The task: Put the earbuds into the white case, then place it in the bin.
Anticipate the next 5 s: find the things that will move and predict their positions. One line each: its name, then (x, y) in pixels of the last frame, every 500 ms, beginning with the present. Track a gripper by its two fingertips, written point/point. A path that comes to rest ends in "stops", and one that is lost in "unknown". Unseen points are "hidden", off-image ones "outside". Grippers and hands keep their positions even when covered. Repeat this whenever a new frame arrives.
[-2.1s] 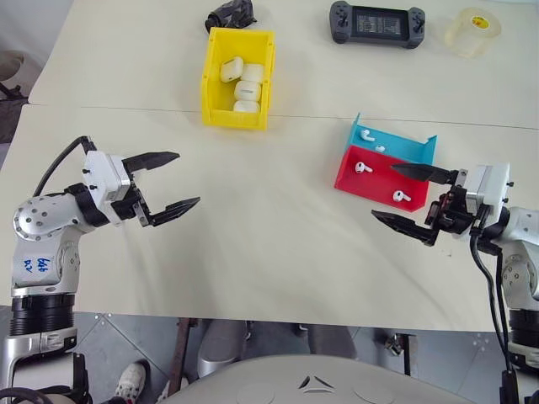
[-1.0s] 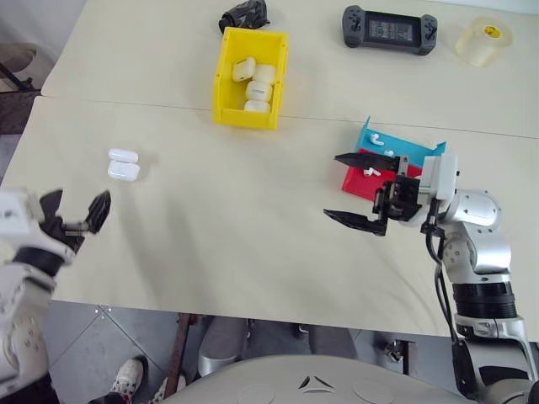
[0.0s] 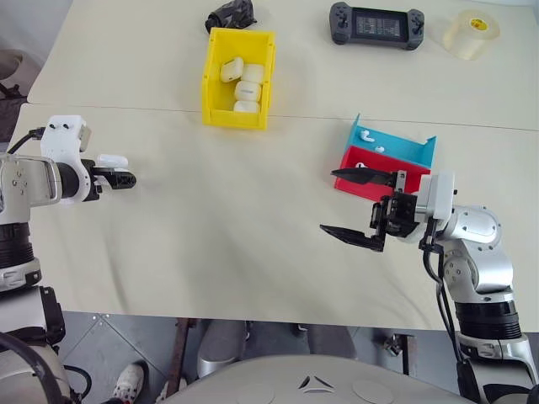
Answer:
white earbud charging case: (113, 170) (116, 169) (147, 175) (245, 221) (277, 225) (309, 229) (327, 232) (327, 230) (326, 229) (325, 229) (321, 229)
left gripper: (131, 179)/(136, 179) (133, 177)/(139, 177) (155, 177)/(164, 187) (245, 205)/(255, 243) (281, 206)/(286, 249) (318, 207)/(317, 256) (340, 209)/(335, 260) (339, 206)/(335, 258) (338, 205)/(334, 257) (337, 206)/(334, 257) (333, 207)/(330, 257)
right gripper: (330, 173)/(319, 226) (334, 168)/(321, 221) (354, 162)/(338, 214) (436, 150)/(408, 196) (428, 163)/(403, 202) (419, 177)/(399, 207) (411, 185)/(395, 208) (407, 188)/(399, 204) (407, 191)/(401, 202) (407, 193)/(403, 202) (400, 193)/(396, 202)

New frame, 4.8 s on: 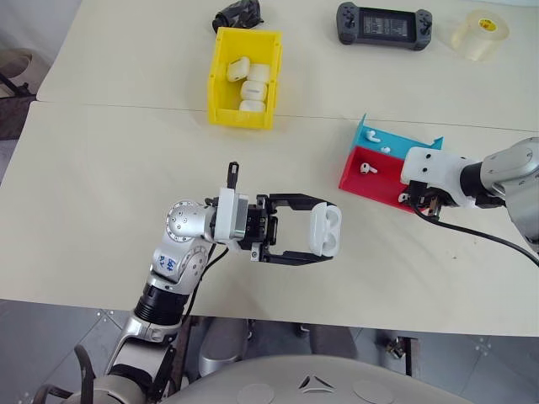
white earbud charging case: (325, 230) (316, 229) (302, 223) (293, 218) (298, 212) (305, 208) (305, 203) (304, 198) (305, 210) (307, 222) (317, 220)
white earbud: (406, 199) (394, 198) (374, 181) (348, 176) (315, 191) (316, 192) (315, 191) (312, 189) (312, 201) (312, 212) (323, 210)
white earbud: (386, 150) (387, 151) (386, 150) (385, 150) (385, 150) (385, 150) (385, 150) (384, 149) (380, 148) (376, 146) (384, 148)
red and blue tray: (391, 167) (392, 167) (391, 167) (390, 167) (390, 167) (390, 167) (390, 167) (389, 167) (385, 165) (381, 163) (389, 166)
left gripper: (337, 206)/(334, 258) (327, 207)/(324, 257) (313, 201)/(311, 251) (302, 197)/(300, 246) (305, 190)/(306, 241) (310, 187)/(313, 240) (310, 182)/(313, 234) (308, 178)/(313, 230) (309, 189)/(314, 240) (310, 200)/(315, 251) (321, 199)/(326, 248)
right gripper: (407, 194)/(403, 202) (391, 191)/(387, 202) (371, 173)/(364, 186) (345, 166)/(336, 182) (312, 179)/(304, 198) (316, 179)/(307, 199) (319, 176)/(308, 203) (331, 169)/(316, 214) (392, 153)/(370, 198) (452, 138)/(424, 182) (395, 108)/(376, 144)

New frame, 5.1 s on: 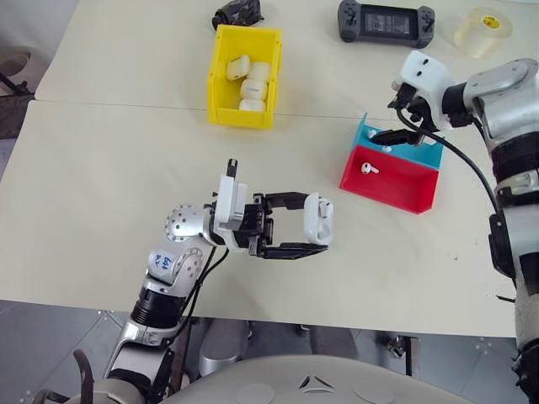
white earbud charging case: (318, 219) (317, 215) (316, 213) (315, 211) stops
white earbud: (324, 210) (323, 205) (322, 203) (321, 201) stops
white earbud: (373, 135) (361, 136) (356, 136) hidden hidden (361, 137) (360, 138) hidden hidden (376, 125) (374, 125)
white earbud: (387, 149) (375, 151) (371, 149) (371, 148) (372, 148) (372, 149) (370, 149) (371, 148) (361, 147) (366, 149) (366, 149)
white earbud: (369, 168) (360, 170) stops
red and blue tray: (392, 167) (382, 167) stops
left gripper: (323, 199)/(328, 247) (320, 196)/(328, 243) (319, 193)/(328, 240) (318, 192)/(327, 239) (316, 190)/(325, 237) stops
right gripper: (387, 106)/(369, 141) (373, 120)/(360, 147) (361, 124)/(353, 144) (356, 125)/(349, 144) (356, 126)/(349, 144) (364, 124)/(352, 146) (366, 126)/(355, 143) (360, 129)/(351, 141) (360, 130)/(354, 139) (379, 109)/(363, 136) (368, 119)/(363, 151)

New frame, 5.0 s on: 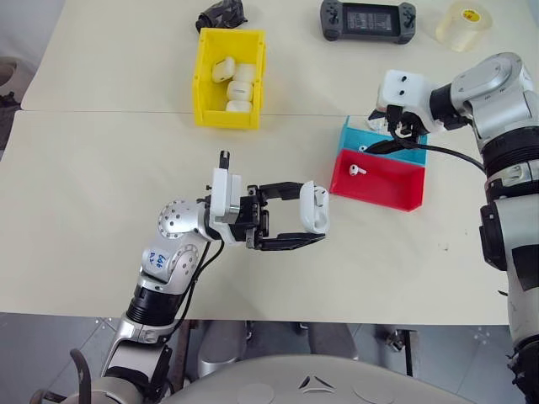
white earbud charging case: (314, 208) (313, 205) (313, 204) (298, 213) (299, 205) (299, 194) (300, 183) (304, 168) (307, 154) (309, 149) (310, 146)
white earbud: (320, 198) (318, 195) (318, 194) (303, 203) (303, 194) (303, 184) (303, 173) (307, 159) (312, 145) (313, 139) (315, 136)
white earbud: (374, 125) (373, 125) (373, 125) hidden hidden hidden hidden hidden (386, 129) stops
white earbud: (366, 149) (365, 159) (362, 164) (361, 169) (364, 154) (367, 135) (371, 115) (345, 128) (331, 134) (317, 138) (324, 138)
white earbud: (356, 170) (356, 181) (355, 187) (356, 192) (357, 194) (358, 195) (360, 196) (362, 197) (362, 198) (357, 199) hidden
red and blue tray: (378, 167) (379, 176) (379, 181) (379, 185) (380, 187) (382, 189) (383, 190) stops
left gripper: (317, 188)/(326, 236) (316, 186)/(325, 233) (315, 184)/(325, 231) (300, 194)/(311, 240) (300, 187)/(312, 231) (300, 177)/(312, 220) (301, 167)/(313, 209) (304, 154)/(317, 193) (307, 141)/(322, 179) (309, 137)/(326, 175) (310, 135)/(327, 172)
right gripper: (368, 119)/(363, 151) (368, 134)/(372, 163) (360, 150)/(365, 168) (355, 157)/(365, 174) (358, 145)/(363, 161) (363, 127)/(364, 142) (368, 110)/(365, 124) (344, 124)/(338, 136) (331, 131)/(323, 141) (318, 137)/(310, 146) (325, 135)/(317, 143)

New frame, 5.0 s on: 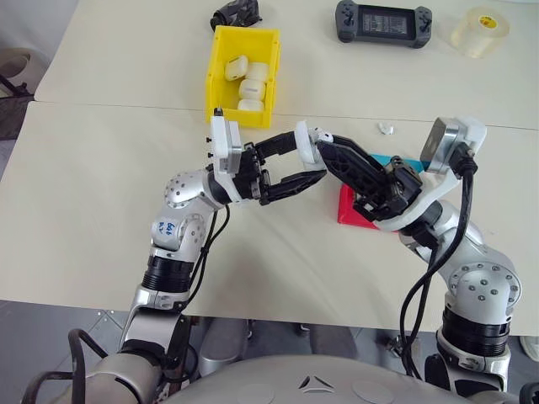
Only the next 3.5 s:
white earbud charging case: (310, 146) (311, 145) (309, 136) (279, 189) (293, 197) (289, 184) (264, 124) (240, 64)
white earbud: (315, 136) (316, 134) (313, 127) (286, 181) hidden hidden hidden hidden
white earbud: (324, 138) (325, 142) (319, 147) (286, 199) hidden hidden hidden hidden
left gripper: (310, 135)/(327, 172) (311, 133)/(328, 171) (307, 125)/(327, 162) (280, 173)/(284, 210) (292, 180)/(297, 217) (288, 167)/(296, 205) (259, 111)/(276, 137) (231, 55)/(257, 69)
right gripper: (325, 135)/(317, 143) (327, 138)/(318, 146) (324, 147)/(308, 170) (326, 179)/(323, 185) (283, 197)/(280, 202) (318, 196)/(315, 200) (351, 168)/(334, 187) (384, 140)/(352, 173)

